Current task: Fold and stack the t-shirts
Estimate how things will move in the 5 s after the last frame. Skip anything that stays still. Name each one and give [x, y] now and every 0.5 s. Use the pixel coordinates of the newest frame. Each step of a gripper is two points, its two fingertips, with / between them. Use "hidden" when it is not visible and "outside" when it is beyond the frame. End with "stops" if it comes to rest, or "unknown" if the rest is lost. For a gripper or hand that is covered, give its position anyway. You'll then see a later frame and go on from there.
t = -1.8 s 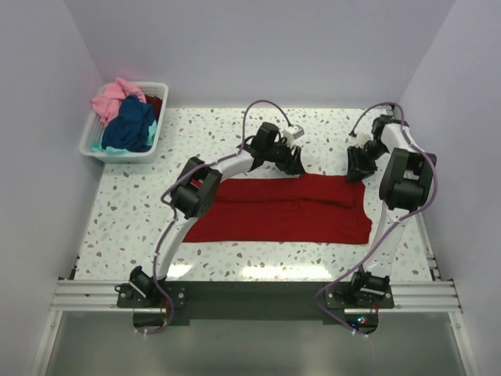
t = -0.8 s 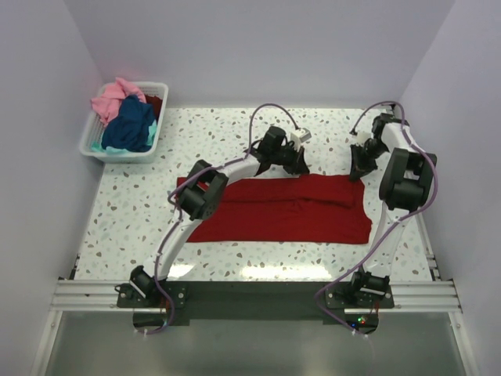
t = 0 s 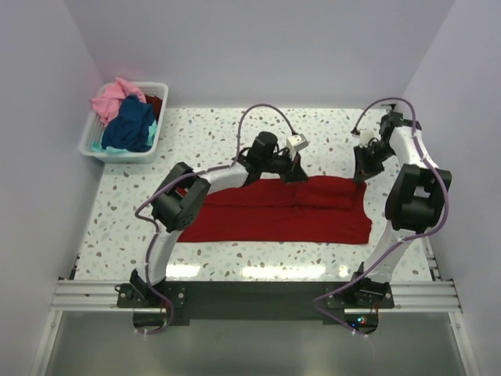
robot's left gripper: [308, 178]/[308, 178] [308, 179]/[308, 179] [309, 189]/[309, 189] [309, 186]/[309, 186] [308, 184]/[308, 184] [306, 185]/[306, 185] [302, 204]/[302, 204] [302, 204]/[302, 204] [291, 190]/[294, 194] [225, 174]/[229, 177] [203, 185]/[206, 185]
robot's right gripper: [354, 182]/[354, 182] [349, 174]/[359, 174] [347, 173]/[350, 173] [338, 182]/[346, 182] [339, 182]/[343, 182] [345, 180]/[345, 180] [350, 204]/[350, 204] [353, 200]/[353, 200] [349, 190]/[354, 189] [342, 179]/[346, 178] [351, 183]/[353, 182]

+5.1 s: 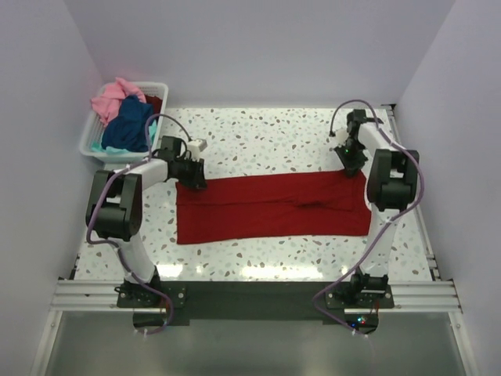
red t-shirt: [273, 207] [265, 191] [266, 190] [279, 202] [289, 212] [286, 206] [281, 197] [277, 191] stops
robot's left gripper: [203, 186]/[206, 187] [198, 199]/[201, 201] [228, 197]/[229, 201] [242, 226]/[242, 228] [278, 202]/[279, 206] [227, 177]/[230, 179] [209, 175]/[215, 179] [221, 169]/[230, 196] [249, 248]/[241, 276] [254, 257]/[249, 273] [257, 259]/[252, 271]
robot's right gripper: [348, 177]/[351, 176] [309, 136]/[315, 131] [325, 109]/[342, 98] [335, 153]/[348, 147] [335, 164]/[337, 163] [315, 164]/[316, 163] [279, 139]/[285, 133] [288, 110]/[311, 90] [307, 230]/[307, 206] [317, 264]/[311, 252] [317, 272]/[311, 262]

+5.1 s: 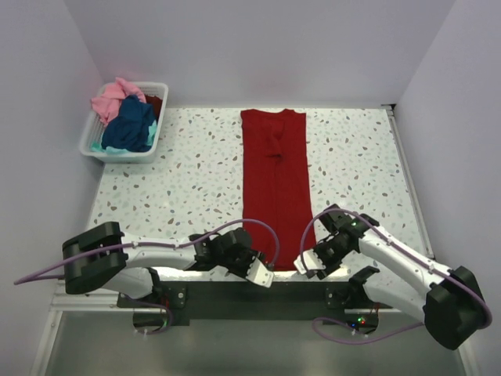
red t-shirt: [277, 191] [277, 191] [277, 191] [277, 191] [276, 187] [276, 177] [276, 168] [275, 163] stops
robot's left gripper: [257, 261]/[254, 270] [255, 267]/[253, 270] [253, 266]/[251, 271] [254, 266]/[251, 271] [252, 266]/[252, 266] [256, 225]/[256, 225] [254, 186]/[254, 186] [257, 160]/[257, 160] [257, 157]/[257, 157] [233, 139]/[238, 150] [244, 152]/[251, 159]
robot's right gripper: [317, 273]/[310, 264] [313, 272]/[309, 265] [312, 267]/[306, 256] [315, 272]/[310, 263] [310, 260]/[310, 260] [305, 230]/[305, 230] [298, 191]/[298, 191] [296, 168]/[296, 168] [295, 162]/[295, 161] [299, 165]/[301, 157] [292, 157]/[299, 150]

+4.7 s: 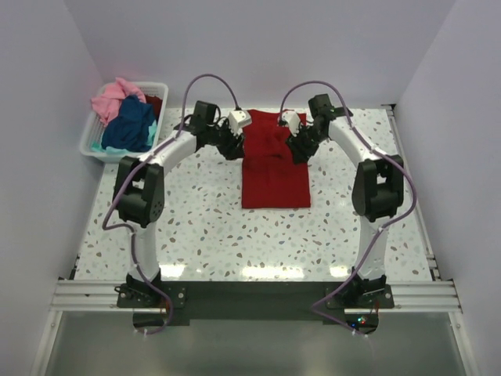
robot's left gripper: [239, 146]/[245, 155] [244, 155]/[251, 162] [244, 156]/[251, 163] [247, 159]/[248, 160] stops
robot's right gripper: [294, 163]/[299, 156] [294, 160]/[301, 154] [296, 163]/[298, 162] [303, 159]/[303, 159] [304, 163]/[306, 161] [305, 161]/[305, 161] [309, 163]/[309, 163] [314, 160]/[314, 159] [304, 165]/[308, 163] [305, 163]/[305, 163] [313, 160]/[313, 160]

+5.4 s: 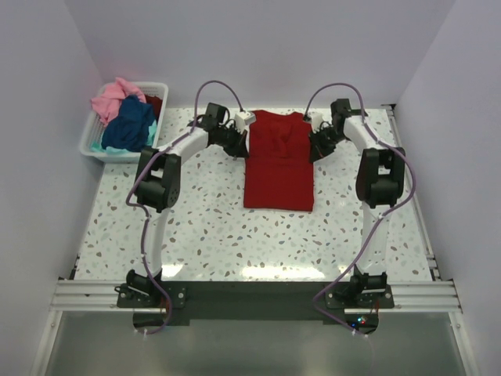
red t-shirt: [279, 161] [280, 161] [280, 161] [280, 162] [281, 162] [281, 162] [282, 163] [280, 166] [280, 179] [280, 196] [278, 191]
robot's left gripper: [249, 156]/[249, 156] [238, 158]/[250, 167] [271, 200]/[279, 201] [254, 202]/[261, 200] [248, 181]/[253, 197] [258, 206]/[256, 215] [258, 211]/[258, 211] [252, 192]/[252, 192] [253, 227]/[253, 227] [249, 188]/[249, 188] [253, 162]/[253, 162]
robot's right gripper: [310, 161]/[310, 161] [303, 163]/[318, 156] [278, 202]/[291, 203] [294, 198]/[305, 207] [311, 204]/[319, 184] [306, 213]/[306, 199] [308, 210]/[308, 210] [307, 179]/[307, 179] [319, 205]/[319, 205] [313, 189]/[313, 189] [304, 170]/[304, 170]

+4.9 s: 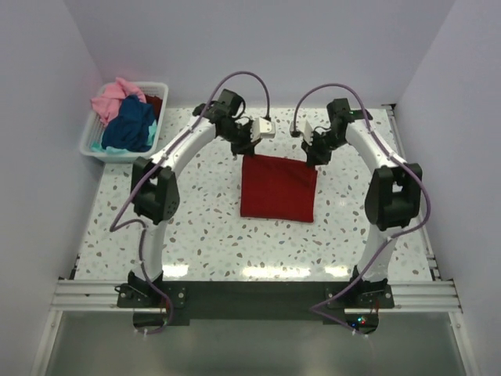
red t-shirt: [279, 189] [276, 199] [277, 209] [276, 212] [272, 209] [269, 213] [264, 206] [261, 201] stops
robot's left gripper: [254, 155]/[254, 155] [246, 184]/[246, 184] [249, 192]/[249, 192] [246, 183]/[246, 183] [241, 187]/[241, 187] [241, 182]/[241, 182] [236, 182]/[236, 182] [226, 162]/[237, 175] [250, 204]/[258, 212] [243, 221]/[248, 217] [236, 198]/[243, 201]
robot's right gripper: [307, 165]/[307, 165] [297, 177]/[297, 177] [304, 180]/[304, 180] [302, 180]/[302, 180] [295, 182]/[295, 182] [298, 179]/[298, 179] [290, 181]/[290, 181] [286, 171]/[297, 161] [268, 196]/[280, 192] [264, 219]/[274, 227] [272, 200]/[281, 204]

